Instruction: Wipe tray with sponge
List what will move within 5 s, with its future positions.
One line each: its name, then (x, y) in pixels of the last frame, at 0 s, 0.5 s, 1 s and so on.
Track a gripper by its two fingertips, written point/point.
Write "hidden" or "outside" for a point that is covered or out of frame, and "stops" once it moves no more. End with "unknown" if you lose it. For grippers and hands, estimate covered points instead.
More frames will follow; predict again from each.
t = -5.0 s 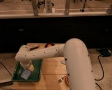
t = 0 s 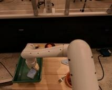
blue sponge: (32, 73) (33, 72) (33, 72) (34, 71) (33, 68) (33, 70) (34, 73) (35, 71) (32, 70) (33, 70) (37, 70)
robot's right gripper: (33, 70)/(32, 70) (33, 70)/(32, 69) (34, 69)/(32, 69) (34, 69)/(33, 69) (34, 66)/(33, 65) (30, 66)/(29, 66) (30, 72)/(29, 72) (35, 69)/(33, 69) (31, 67)/(30, 67) (31, 72)/(29, 72) (36, 68)/(35, 68)

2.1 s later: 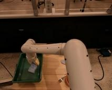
blue sponge: (33, 67) (33, 70) (34, 73) (35, 71) (31, 70) (34, 70) (36, 70) (33, 70) (29, 70) stops
robot's right gripper: (33, 65)/(32, 65) (30, 67)/(28, 67) (32, 72)/(30, 72) (34, 68)/(33, 68) (30, 68)/(29, 68) (32, 72)/(31, 72) (36, 67)/(35, 67) (31, 67)/(29, 67) (28, 70)/(26, 70) stops

